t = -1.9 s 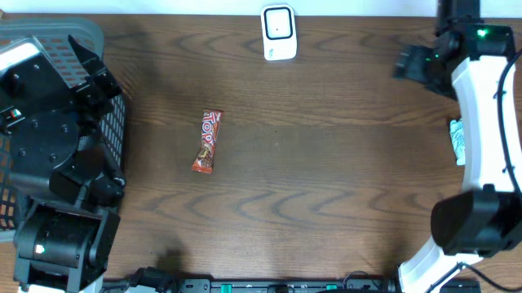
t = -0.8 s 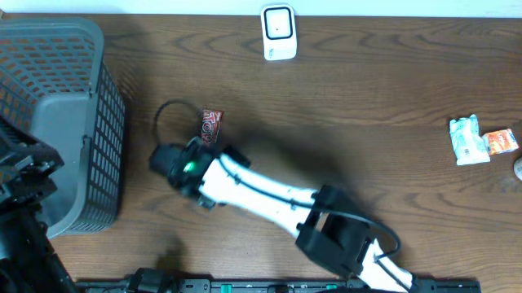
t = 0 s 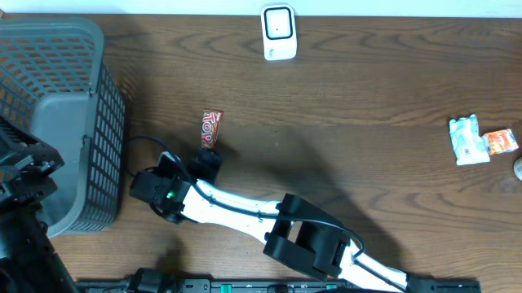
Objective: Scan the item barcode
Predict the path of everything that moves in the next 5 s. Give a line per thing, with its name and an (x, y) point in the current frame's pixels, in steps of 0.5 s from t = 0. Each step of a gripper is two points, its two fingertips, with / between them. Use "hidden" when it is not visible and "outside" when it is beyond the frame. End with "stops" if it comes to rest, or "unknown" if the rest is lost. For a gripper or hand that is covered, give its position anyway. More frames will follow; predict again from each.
red candy bar: (207, 142) (209, 139) (215, 131) (243, 164) (280, 198) stops
robot's right gripper: (201, 183)/(214, 151) (204, 168)/(215, 139) (218, 159)/(218, 159) (227, 169)/(227, 169) (260, 134)/(260, 134) (253, 153)/(282, 148) (262, 182)/(299, 184) (263, 195)/(295, 198) (271, 191)/(289, 193) (266, 187)/(289, 191) (279, 195)/(279, 195)

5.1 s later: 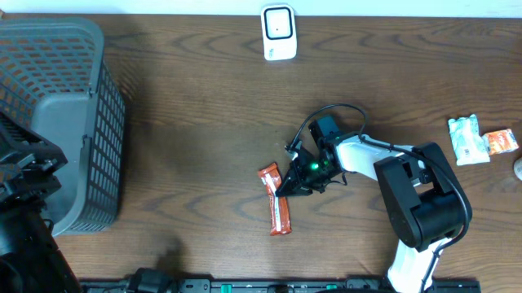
red candy bar: (276, 199) (290, 174) (283, 147) (281, 116) (303, 98) (311, 50) (311, 18) hidden (287, 26) (278, 35) (274, 36)
robot's left gripper: outside outside outside outside outside/(4, 91) outside/(45, 56) outside/(45, 55) outside/(64, 45) (5, 76)/(69, 41) stops
robot's right gripper: (279, 195)/(279, 195) (289, 168)/(289, 168) (285, 141)/(285, 141) (283, 112)/(283, 112) (301, 96)/(301, 96) (316, 43)/(316, 43) outside outside (271, 10)/(271, 10) (265, 26)/(265, 26) (259, 11)/(259, 11)

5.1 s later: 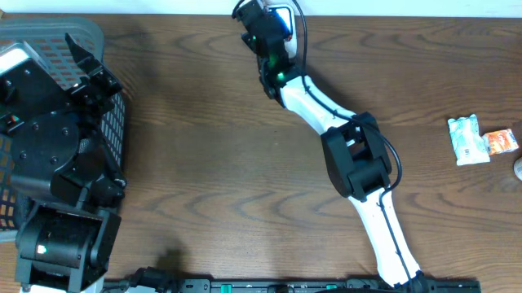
red candy bar: (274, 36) (294, 46) (326, 58) (332, 61) (332, 61) (337, 63) (422, 76) (503, 81) (502, 81) (482, 94) (482, 94)
robot's left gripper: (3, 75)/(68, 39) (3, 75)/(68, 39) (3, 75)/(68, 39) (5, 76)/(67, 39) (11, 74)/(73, 39) (27, 66)/(87, 34) (22, 68)/(83, 34) (22, 68)/(83, 35) (26, 74)/(87, 42) outside/(33, 56) outside/(18, 63)
robot's right gripper: (262, 8)/(262, 8) (293, 30)/(293, 30) (396, 52)/(398, 51) (337, 81)/(368, 66) (325, 70)/(354, 53) (339, 66)/(340, 66) (434, 75)/(434, 75) (512, 91)/(512, 91) (502, 78)/outside outside outside

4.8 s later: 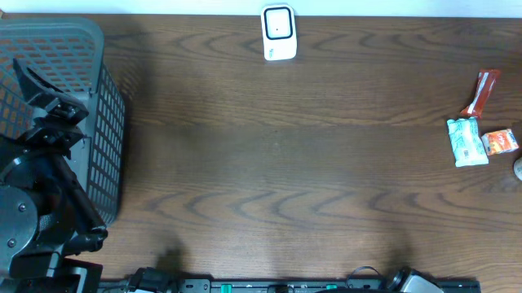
robot's left gripper: outside/(19, 63) outside/(18, 63) outside/(18, 63) outside/(18, 63) outside/(18, 63) outside/(18, 63) outside/(18, 63) outside/(18, 63) outside/(18, 63) outside/(17, 87) outside/(37, 172)
robot's right gripper: outside outside (496, 210)/outside (483, 241)/outside (424, 183)/(492, 173) (381, 165)/(432, 156) (367, 167)/(411, 160) (364, 169)/(407, 163) stops

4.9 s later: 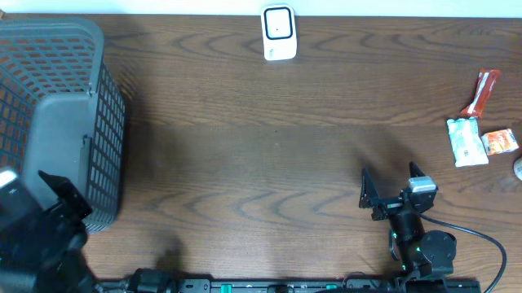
robot's left gripper: outside/(41, 173) (35, 179)/(94, 155) (82, 161)/(138, 152) (88, 160)/(144, 153) (96, 157)/(152, 154) (89, 158)/(146, 153) (90, 157)/(148, 155) (132, 162)/(177, 162) (134, 168)/(176, 165) stops

